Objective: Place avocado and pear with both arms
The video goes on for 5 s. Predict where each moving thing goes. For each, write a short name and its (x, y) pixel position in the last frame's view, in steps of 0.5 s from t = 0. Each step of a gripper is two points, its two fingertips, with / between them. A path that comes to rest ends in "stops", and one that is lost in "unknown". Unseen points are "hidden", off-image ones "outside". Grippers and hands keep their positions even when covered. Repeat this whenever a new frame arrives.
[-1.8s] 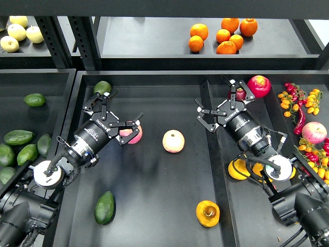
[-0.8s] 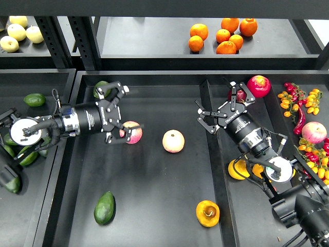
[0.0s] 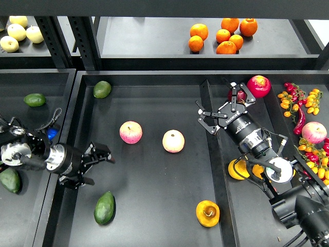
dark green avocado: (104, 208) (104, 208) (104, 208) (104, 208) (104, 208) (96, 195) (82, 166) hidden hidden hidden hidden
robot's left gripper: (107, 167)/(87, 186) (104, 190)/(81, 204) (109, 195)/(86, 209) (110, 202)/(86, 216) (109, 206)/(88, 217) (107, 207)/(96, 212) (91, 172)/(82, 177) (25, 130)/(16, 138) outside outside outside

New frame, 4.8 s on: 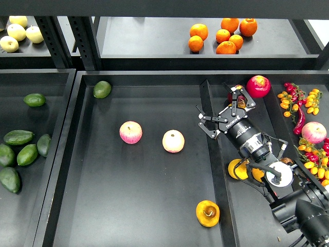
robot's left gripper: outside outside outside outside outside outside outside outside outside (47, 90)/(57, 115) (110, 88)/(125, 113)

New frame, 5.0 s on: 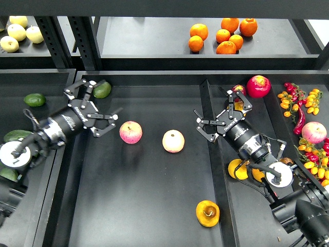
yellow pear: (208, 214) (208, 214) (208, 214) (208, 214) (208, 214) (208, 214) (208, 214) (208, 214) (208, 214) (208, 214) (204, 207)
robot's left gripper: (108, 87)/(123, 112) (139, 98)/(155, 123) (139, 103)/(155, 127) stops
robot's right gripper: (225, 91)/(202, 111) (219, 95)/(198, 116) (194, 95)/(178, 122) (215, 98)/(212, 127) (230, 136)/(239, 162) (232, 159)/(247, 183) (220, 184)/(237, 206) (212, 196)/(229, 219) (210, 199)/(225, 219) (211, 204)/(220, 217) (208, 201)/(210, 205)

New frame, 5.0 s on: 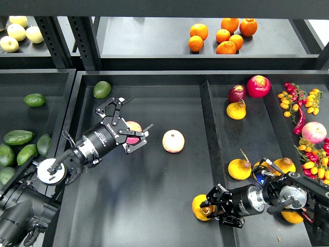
yellow pear: (204, 207) (198, 192) (209, 165) (244, 168) (259, 193) (266, 204) (264, 207) (262, 210) (261, 210) (259, 208) (259, 209)
robot's right gripper: (208, 201)/(210, 205) (203, 182)/(203, 183) (213, 157)/(213, 158) (255, 163)/(255, 165) (266, 188)/(267, 190) (274, 201)/(274, 203) (269, 203)/(271, 214) (269, 196)/(272, 219) (267, 183)/(269, 211) (268, 146)/(263, 172) (239, 109)/(227, 134)

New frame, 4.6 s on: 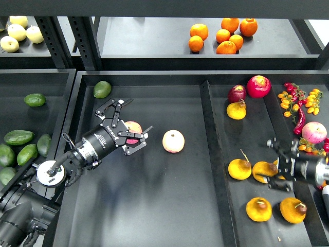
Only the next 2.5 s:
robot's left gripper: (137, 105)/(154, 130) (134, 103)/(152, 128) (134, 103)/(152, 128) (132, 101)/(150, 126) (130, 101)/(149, 125) unknown
robot's right gripper: (264, 134)/(257, 160) (232, 105)/(218, 129) (219, 90)/(201, 112) (228, 88)/(206, 107) (230, 90)/(209, 110) unknown

